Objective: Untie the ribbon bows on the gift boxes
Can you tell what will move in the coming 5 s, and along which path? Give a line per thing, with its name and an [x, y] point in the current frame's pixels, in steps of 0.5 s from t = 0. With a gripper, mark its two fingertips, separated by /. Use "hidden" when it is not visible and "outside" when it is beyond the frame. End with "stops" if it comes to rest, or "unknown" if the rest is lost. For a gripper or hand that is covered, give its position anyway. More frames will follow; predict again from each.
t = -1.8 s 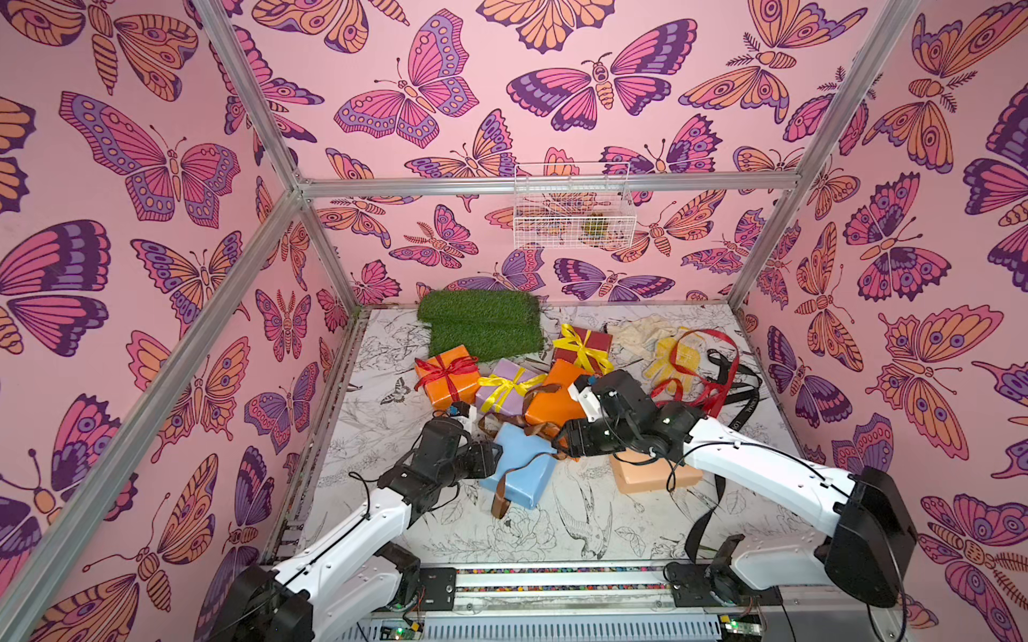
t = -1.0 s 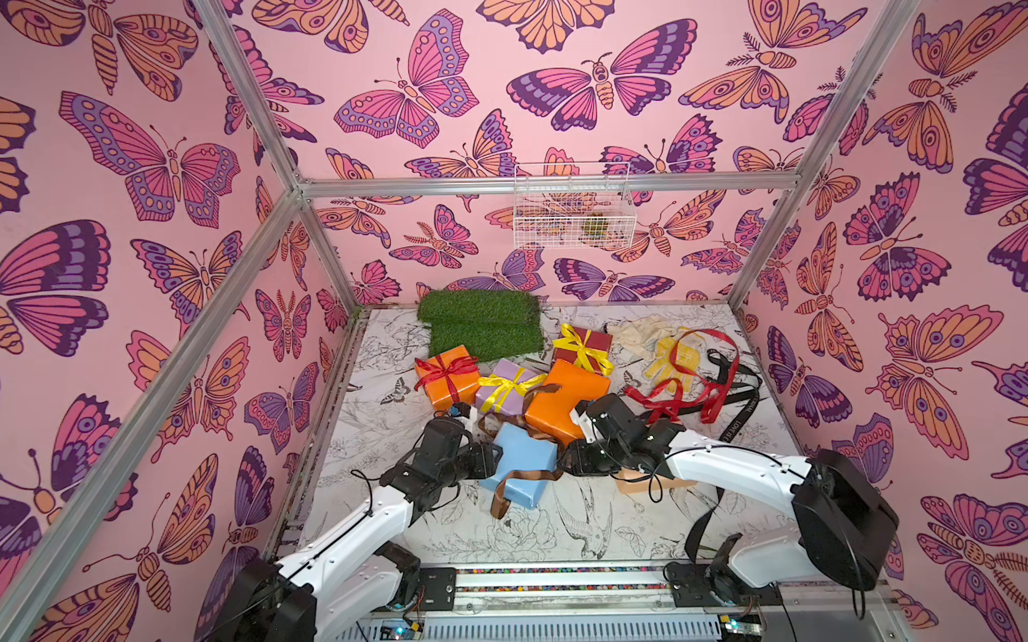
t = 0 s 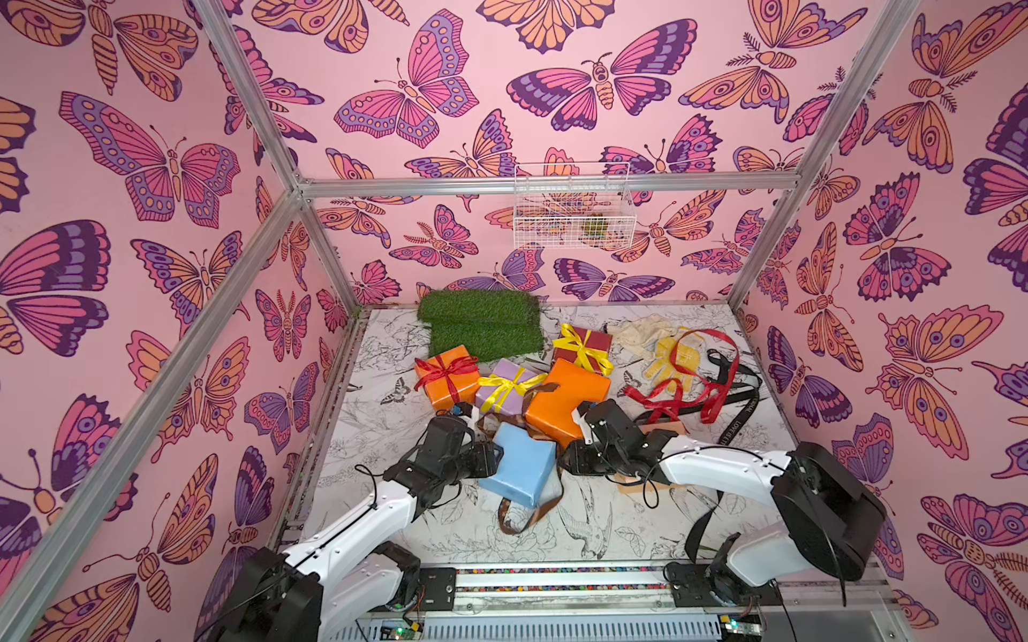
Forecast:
light blue gift box: [519, 465] [518, 466] [517, 467] [517, 467] [517, 467] [517, 467] [517, 467] [519, 465] [525, 468] [533, 474] [537, 477]
large orange gift box: [567, 401] [571, 408] [576, 415] [578, 419] [578, 418] [578, 416] [577, 411] [577, 411] [579, 412] stops
brown ribbon: [527, 467] [528, 473] [528, 479] [528, 480] [528, 480] [528, 480] [528, 479] [546, 459] [574, 418] [602, 370] [654, 368]
robot's right gripper: [556, 461]/[567, 462] [549, 468]/[564, 469] [555, 482]/[573, 480] [576, 481]/[592, 477] [560, 522]/[576, 517] [552, 509]/[569, 505] [553, 498]/[558, 497] [555, 470]/[556, 470] [579, 379]/[579, 379] [649, 259]/[649, 259] [806, 121]/[806, 121]

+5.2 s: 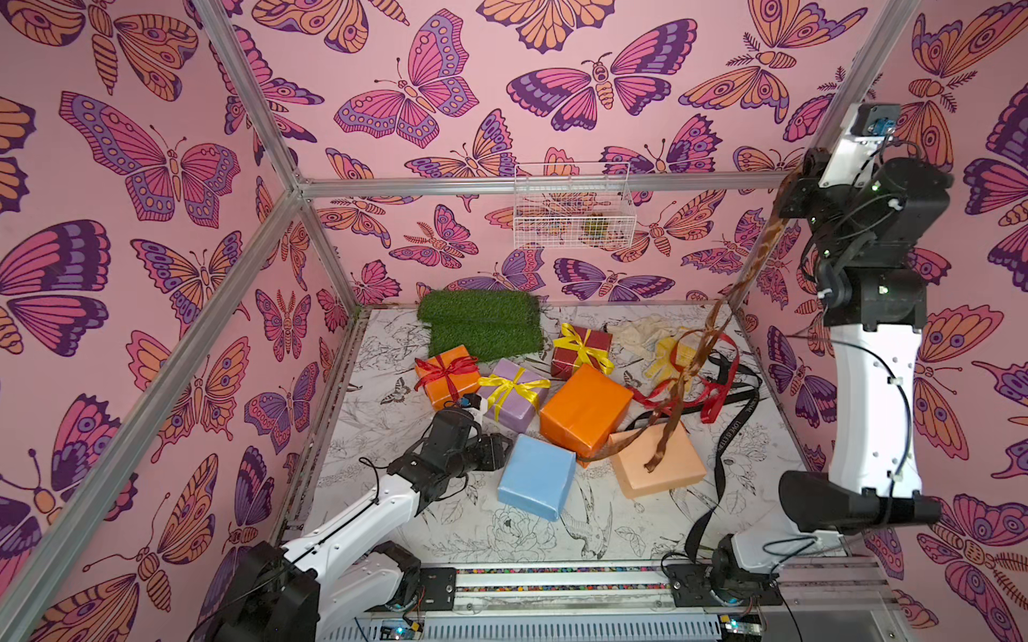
light blue gift box: [537, 477] [537, 477] [537, 477] [537, 477] [536, 478] [525, 486] [506, 502] [505, 502] [495, 496] [451, 481] [417, 468]
large orange gift box: [585, 412] [585, 412] [585, 412] [585, 412] [583, 413] [573, 423] [557, 440] stops
brown ribbon: [681, 379] [667, 395] [666, 402] [663, 407] stops
robot's left gripper: [492, 443]/[511, 443] [494, 443]/[514, 443] [491, 427]/[512, 427] [500, 393]/[524, 394] [528, 407]/[550, 412] [518, 425]/[540, 427] [476, 434]/[511, 433] [439, 442]/[477, 435] [419, 439]/[457, 426] [405, 429]/[443, 415] [384, 417]/[425, 402]
robot's right gripper: [812, 146]/[812, 146] [707, 278]/[707, 279] [678, 317]/[706, 324] [614, 360]/[640, 364] [602, 380]/[626, 384] [582, 403]/[602, 403] [576, 410]/[599, 402] [553, 555]/[568, 531] [512, 534]/[528, 512] [440, 507]/[456, 484] [441, 494]/[458, 473]

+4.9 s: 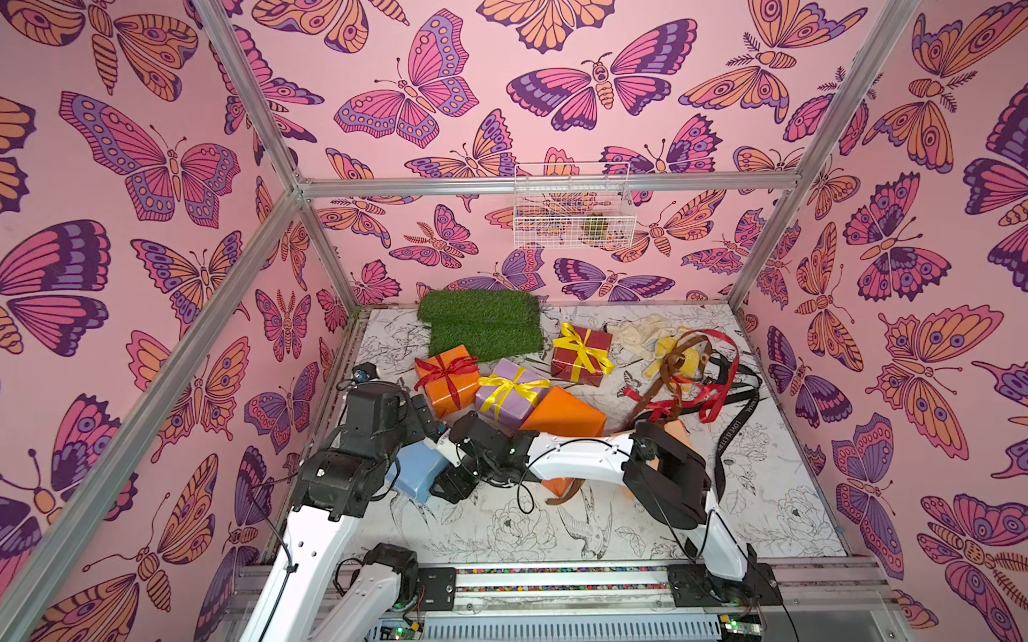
light blue gift box: [416, 469] [419, 465] [417, 461] [414, 454] [414, 454] [389, 454] [368, 454] stops
large orange gift box: [557, 440] [557, 440] [557, 440] [553, 442] [532, 456] [481, 453] [439, 451] stops
lilac gift box: [512, 393] [512, 393] [512, 393] [512, 393] [512, 393] [512, 393] [512, 393] [512, 393] [512, 395] [516, 402] [537, 424]
yellow ribbon: [512, 387] [512, 387] [512, 387] [512, 387] [512, 387] [512, 387] [512, 387] [512, 387] [512, 388] [516, 394] [537, 414]
robot's left gripper: [381, 419]/[423, 403] [440, 411]/[475, 407] [488, 431]/[521, 434] [511, 463]/[539, 465] [485, 452]/[509, 447] [438, 430]/[467, 421] [419, 419]/[449, 410] [458, 387]/[489, 383] [486, 370]/[514, 371] [497, 371]/[524, 375] [522, 390]/[548, 395]
robot's right gripper: [426, 492]/[443, 472] [543, 412]/[564, 396] [579, 405]/[598, 399] [573, 414]/[589, 409] [552, 452]/[567, 445] [503, 477]/[516, 470] [459, 458]/[473, 451] [539, 392]/[556, 388] [542, 390]/[559, 393] [536, 388]/[552, 392] [552, 409]/[568, 414]

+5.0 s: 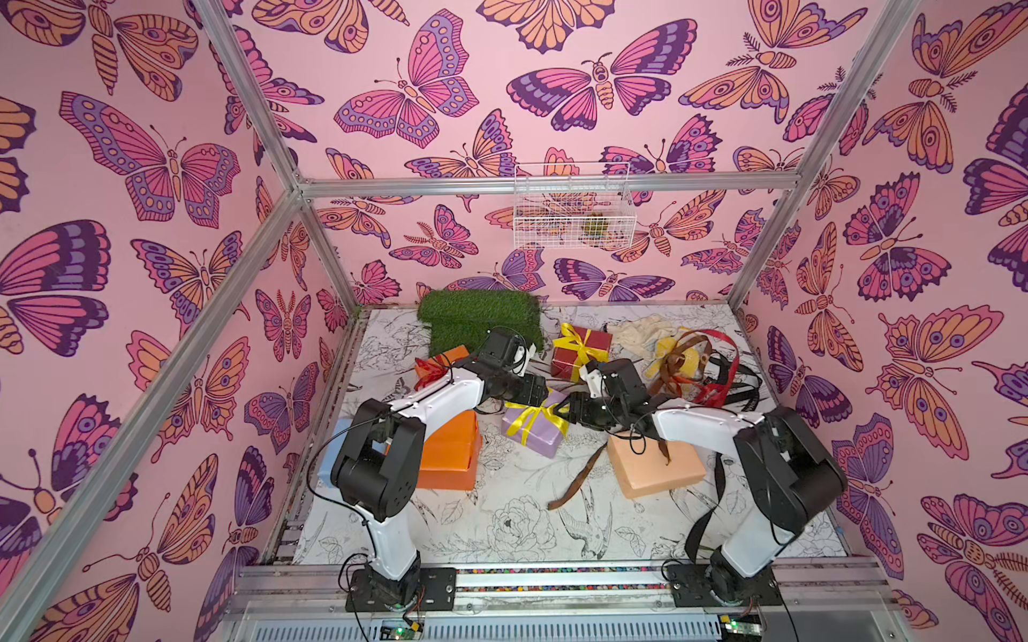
lilac gift box: [537, 424] [545, 429] [554, 434] stops
yellow ribbon: [537, 414] [544, 421] [551, 427] stops
robot's left gripper: [522, 390]/[548, 395] [518, 432]/[546, 437] [517, 411]/[547, 417] [522, 410]/[550, 418] stops
robot's right gripper: [552, 409]/[568, 414] [567, 415]/[586, 417] [579, 428]/[594, 427] [584, 440]/[595, 438] [594, 440]/[604, 438] [589, 438]/[598, 435] [582, 440]/[591, 435] [582, 432]/[591, 427] [581, 427]/[594, 421] [583, 408]/[594, 407] [580, 417]/[588, 417]

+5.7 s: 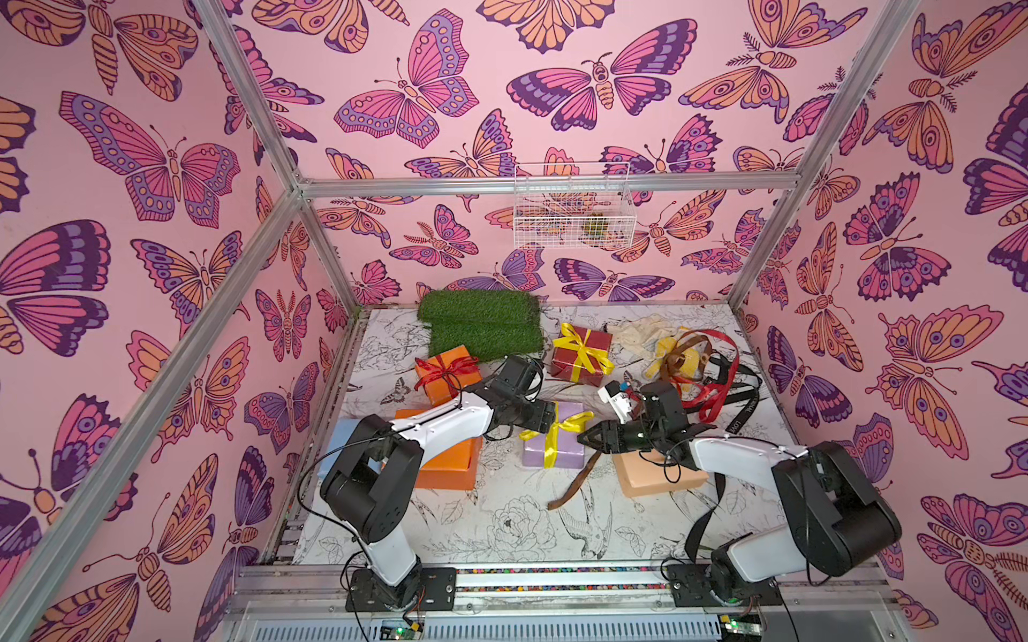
robot's right gripper: [577, 438]/[586, 437] [580, 444]/[583, 443] [583, 439]/[584, 439] [585, 414]/[585, 414] [586, 394]/[592, 391] [579, 434]/[590, 428] [571, 425]/[580, 415] [570, 432]/[580, 420] [571, 427]/[578, 420] [570, 423]/[570, 423] [566, 416]/[566, 415]

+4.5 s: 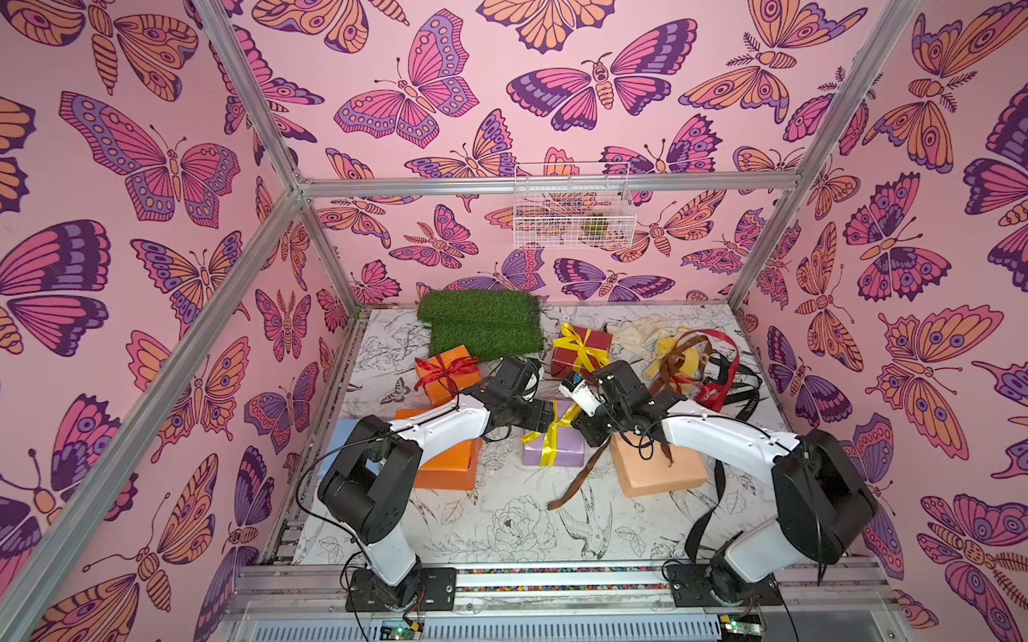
yellow ribbon: [554, 425] [557, 420] [562, 416] [564, 411] [566, 411] [565, 422] [555, 447] [553, 461] stops
robot's right gripper: [570, 423]/[570, 423] [566, 416]/[566, 415] [571, 375]/[571, 374] [576, 356]/[576, 356] [587, 335]/[587, 335] [571, 395]/[571, 395] [569, 454]/[570, 440] [566, 431]/[573, 429] [561, 438]/[568, 436] stops

